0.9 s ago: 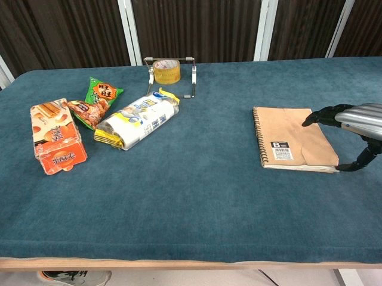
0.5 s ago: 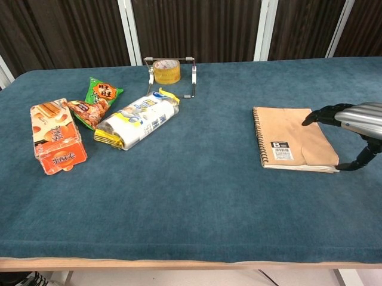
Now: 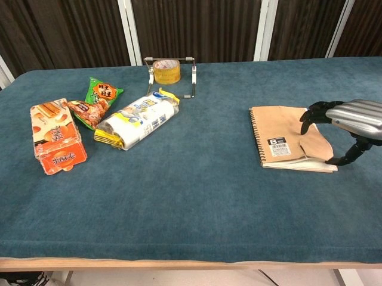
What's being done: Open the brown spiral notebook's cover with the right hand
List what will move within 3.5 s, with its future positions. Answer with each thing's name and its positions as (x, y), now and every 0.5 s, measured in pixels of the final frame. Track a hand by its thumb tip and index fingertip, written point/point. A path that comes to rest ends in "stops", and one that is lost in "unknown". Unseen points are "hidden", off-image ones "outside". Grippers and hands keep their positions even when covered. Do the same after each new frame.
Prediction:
brown spiral notebook: (291, 139) (284, 132) (278, 127) (273, 126) (267, 127) (260, 129) (249, 130) (249, 130)
five-fingered robot hand: (326, 161)/(302, 133) (317, 150)/(298, 127) (301, 137)/(287, 118) (276, 127)/(263, 108) (244, 120)/(231, 100) (216, 115)/(202, 83) (237, 100)/(224, 44) (333, 119)/(315, 49)

